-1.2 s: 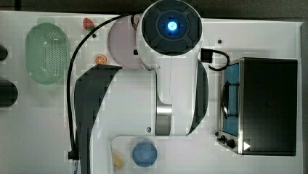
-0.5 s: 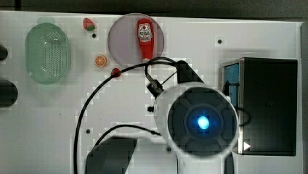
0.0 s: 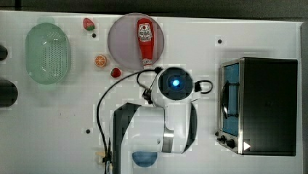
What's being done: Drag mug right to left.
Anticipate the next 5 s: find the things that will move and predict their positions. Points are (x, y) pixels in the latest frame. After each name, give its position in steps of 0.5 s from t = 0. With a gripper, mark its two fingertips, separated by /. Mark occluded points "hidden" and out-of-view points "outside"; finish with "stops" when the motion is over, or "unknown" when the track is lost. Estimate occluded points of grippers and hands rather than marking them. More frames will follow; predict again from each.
green mug: hidden hidden (175, 113) (173, 112) (158, 109) (143, 107) (130, 107) (115, 108) (100, 106) (86, 104) (80, 104)
gripper: (174, 111)/(152, 100) (173, 112)/(153, 108) (169, 109)/(155, 107) (163, 108)/(156, 107) (145, 106)/(138, 106) (130, 107)/(123, 107) (118, 108)/(111, 108) (102, 106)/(95, 106) (84, 106)/(78, 106) (71, 102)/(64, 102) (72, 106)/(59, 105)

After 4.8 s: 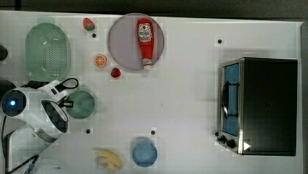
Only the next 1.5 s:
gripper: (69, 103)/(61, 102) (74, 114)/(56, 111) (57, 100)/(29, 94) (114, 69)/(86, 50)

